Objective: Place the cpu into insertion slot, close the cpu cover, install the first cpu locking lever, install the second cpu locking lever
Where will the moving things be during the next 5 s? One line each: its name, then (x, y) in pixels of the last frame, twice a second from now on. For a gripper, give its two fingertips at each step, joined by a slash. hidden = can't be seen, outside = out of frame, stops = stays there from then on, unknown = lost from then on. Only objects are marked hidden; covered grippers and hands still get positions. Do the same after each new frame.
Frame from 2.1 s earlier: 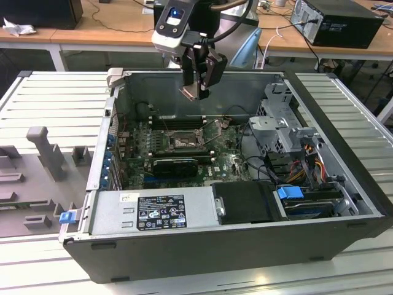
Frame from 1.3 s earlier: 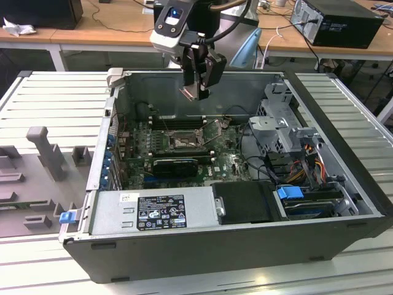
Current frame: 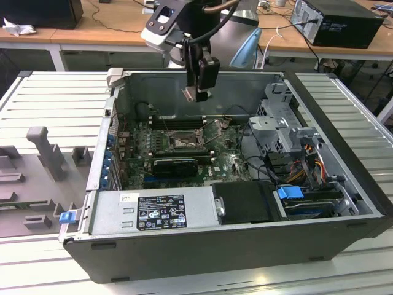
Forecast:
silver CPU chip: (196, 93) (196, 96) (196, 100) (196, 101) (196, 103) (196, 104) (196, 106) (195, 107) (195, 109) (195, 111) (195, 112)
gripper: (200, 101)/(193, 88) (200, 104)/(193, 91) (199, 107)/(193, 95) (199, 109)/(193, 96) (199, 110)/(193, 97) (199, 112)/(193, 99) (199, 113)/(192, 100) (199, 115)/(192, 102) (198, 117)/(192, 104) stops

